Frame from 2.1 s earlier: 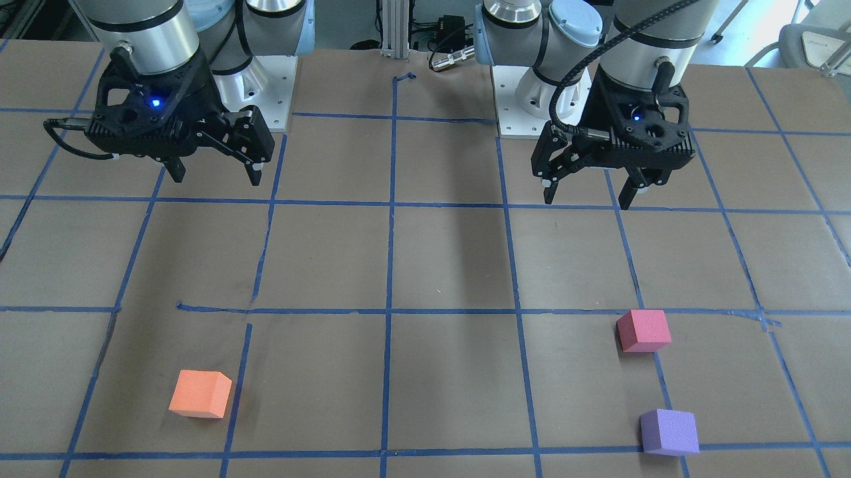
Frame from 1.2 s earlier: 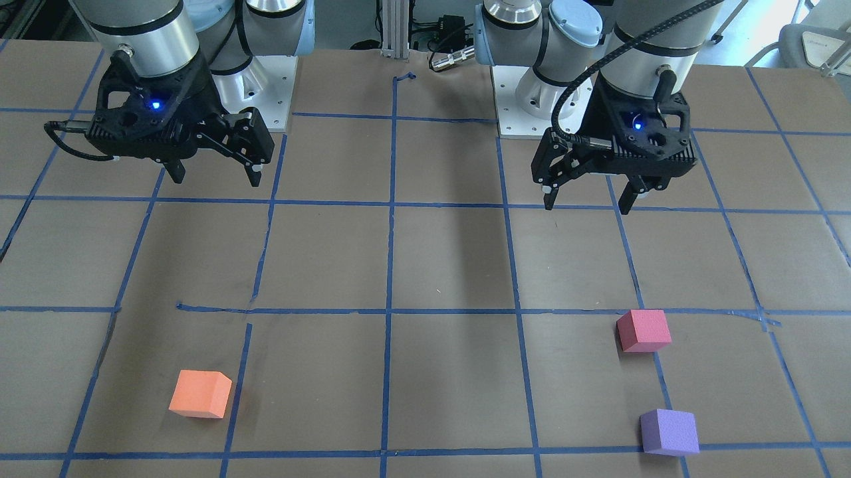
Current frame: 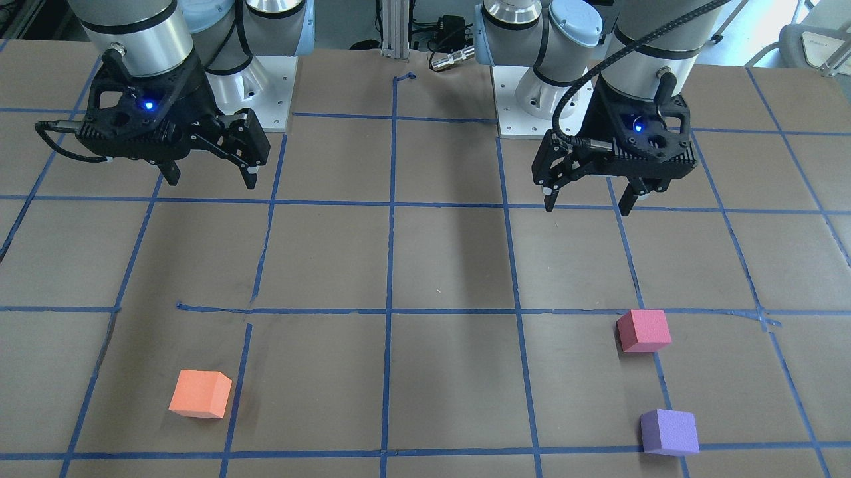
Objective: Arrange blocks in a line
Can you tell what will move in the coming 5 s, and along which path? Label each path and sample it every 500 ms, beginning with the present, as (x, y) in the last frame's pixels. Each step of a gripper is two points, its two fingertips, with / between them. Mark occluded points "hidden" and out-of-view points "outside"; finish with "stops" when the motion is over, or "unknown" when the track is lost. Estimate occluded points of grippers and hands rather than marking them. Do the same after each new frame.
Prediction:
orange block: (201, 393) (201, 393) (201, 393) (201, 393) (201, 393) (201, 393) (209, 394) (257, 399) (305, 403) (349, 405) (387, 401)
robot's left gripper: (618, 213)/(551, 209) (617, 216)/(550, 211) (617, 217)/(550, 212) (617, 218)/(550, 213) (617, 218)/(550, 214) (616, 218)/(549, 214) (616, 218)/(549, 214) (617, 218)/(550, 214) (618, 218)/(551, 214) (638, 220)/(572, 218) (655, 222)/(588, 220)
robot's right gripper: (249, 185)/(178, 181) (213, 238)/(144, 231) (224, 343)/(163, 337) (229, 402)/(173, 397) (230, 406)/(176, 402) (226, 407)/(170, 403) (229, 403)/(177, 400) (225, 402)/(189, 400) (288, 410)/(251, 411) (380, 406)/(345, 406) (416, 401)/(381, 401)

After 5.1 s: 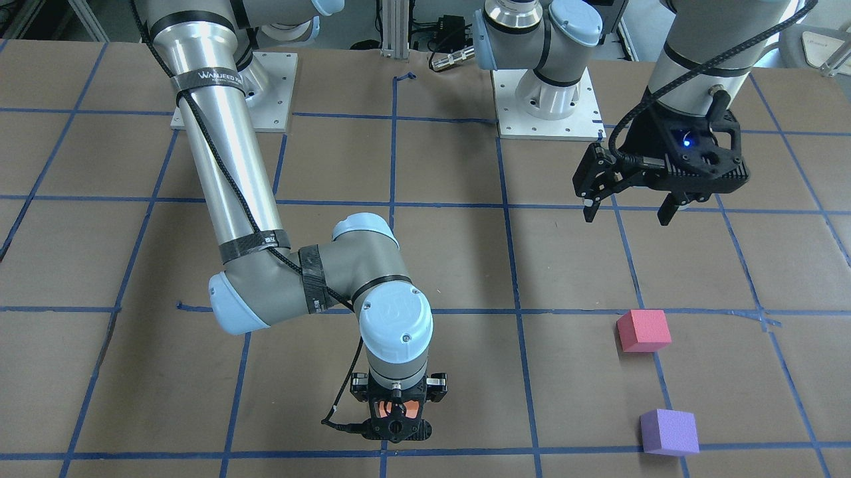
robot's left gripper: (656, 223)/(589, 220) (657, 223)/(590, 220) (656, 225)/(590, 222) (659, 228)/(592, 224) (660, 232)/(592, 228) (624, 255)/(559, 254) (539, 309)/(475, 308) (472, 364)/(409, 362) (445, 386)/(388, 385) (432, 395)/(378, 393) (422, 403)/(377, 403)
robot's right gripper: (418, 401)/(384, 401) (420, 400)/(386, 399) (421, 398)/(386, 397) (429, 394)/(375, 392) (387, 335)/(320, 331) (286, 224)/(209, 220) (267, 188)/(193, 185) (259, 191)/(194, 188) (256, 192)/(187, 188) stops

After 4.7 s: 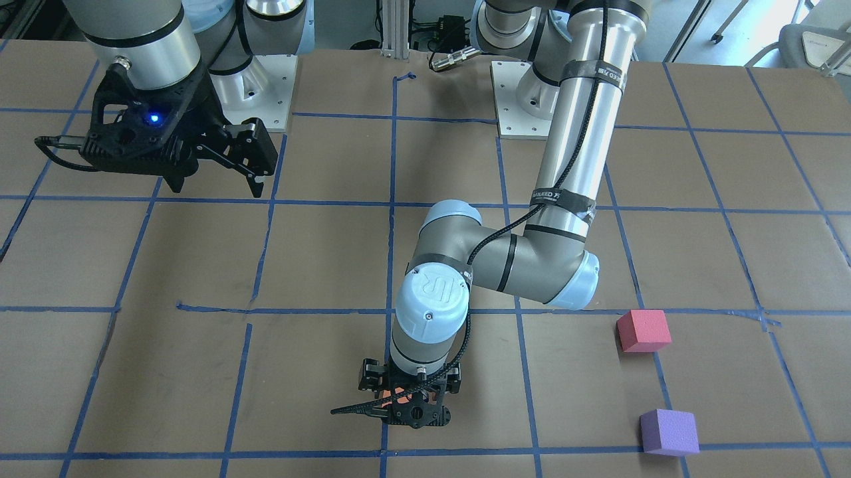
orange block: (402, 392) (404, 395) (437, 403) (524, 414) (592, 403) (659, 391) (675, 383) (666, 377) (659, 372) stops
robot's left gripper: (430, 399)/(376, 398) (414, 406)/(381, 407) (441, 413)/(406, 415) (547, 418)/(513, 422) (640, 407)/(607, 411) (680, 399)/(648, 400) (692, 389)/(662, 389) (679, 382)/(649, 383) (669, 381)/(640, 381) stops
robot's right gripper: (257, 192)/(184, 187) (258, 191)/(185, 186) (258, 191)/(185, 186) (259, 190)/(186, 186) (259, 190)/(186, 185) (257, 192)/(191, 188) (260, 190)/(187, 186) (260, 191)/(186, 186) (260, 192)/(186, 187) (245, 196)/(172, 191) (216, 203)/(150, 195)

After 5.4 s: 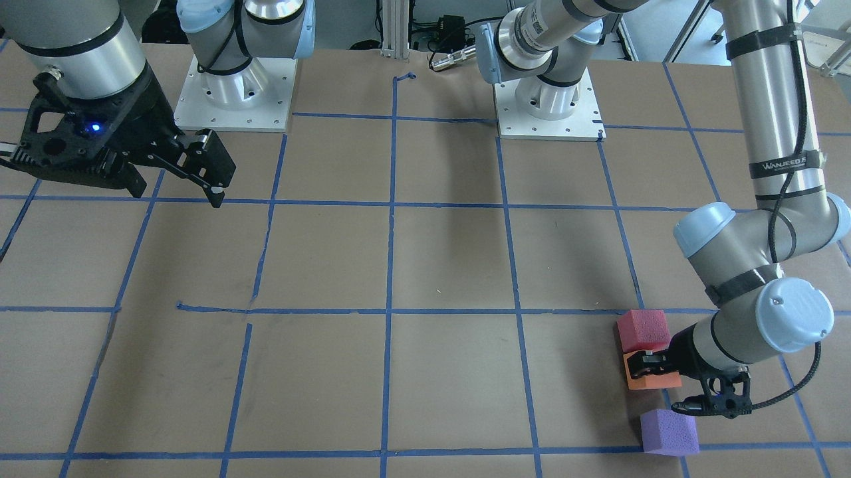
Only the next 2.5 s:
robot's left gripper: (661, 379)/(632, 380) (675, 381)/(635, 382) (680, 367)/(626, 365) (647, 301)/(585, 296) (600, 208)/(532, 202) (598, 165)/(531, 158)
robot's right gripper: (217, 202)/(145, 192) (214, 203)/(141, 194) (207, 213)/(135, 205) (205, 227)/(139, 220) (203, 239)/(144, 233) (210, 238)/(139, 230)

